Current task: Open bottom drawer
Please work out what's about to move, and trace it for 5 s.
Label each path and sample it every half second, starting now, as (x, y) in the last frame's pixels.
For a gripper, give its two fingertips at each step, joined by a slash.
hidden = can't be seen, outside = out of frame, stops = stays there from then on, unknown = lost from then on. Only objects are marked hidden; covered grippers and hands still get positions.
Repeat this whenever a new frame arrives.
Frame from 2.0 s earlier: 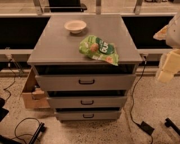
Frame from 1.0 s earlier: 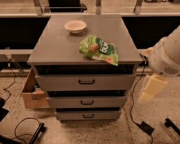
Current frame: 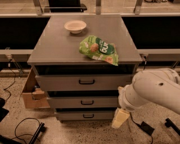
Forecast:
robot gripper with yellow fingers: (115, 127)/(119, 88) (112, 126)/(116, 88) (104, 127)/(108, 93) (100, 129)/(103, 98) (99, 131)/(102, 101) (98, 133)/(101, 104) (96, 137)/(98, 108) (95, 140)/(98, 112) (95, 140)/(98, 112) (96, 139)/(98, 113) (99, 137)/(101, 113)

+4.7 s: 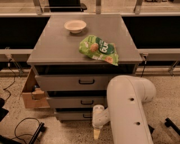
grey drawer with black handle: (88, 115) (88, 115) (88, 115) (88, 115) (88, 115) (88, 115) (88, 118) (88, 121) (88, 120) (88, 119) (88, 120)
robot gripper with yellow fingers: (96, 139)/(98, 114) (101, 136)/(102, 113) (103, 133)/(104, 112) (104, 131)/(104, 111) (104, 128)/(104, 110) (104, 125)/(104, 112) (106, 125)/(105, 118) (107, 127)/(106, 123) (106, 130)/(106, 120) (105, 134)/(106, 118) (106, 138)/(106, 122)

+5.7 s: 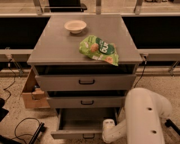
grey drawer with black handle: (88, 124) (88, 126) (88, 127) (88, 128) (88, 128) (88, 128) (88, 131) stops
robot gripper with yellow fingers: (108, 143)/(107, 130) (108, 143)/(107, 133) (108, 143)/(108, 136) (109, 143)/(108, 138) (110, 143)/(109, 138) (111, 143)/(110, 138) outside outside outside outside outside

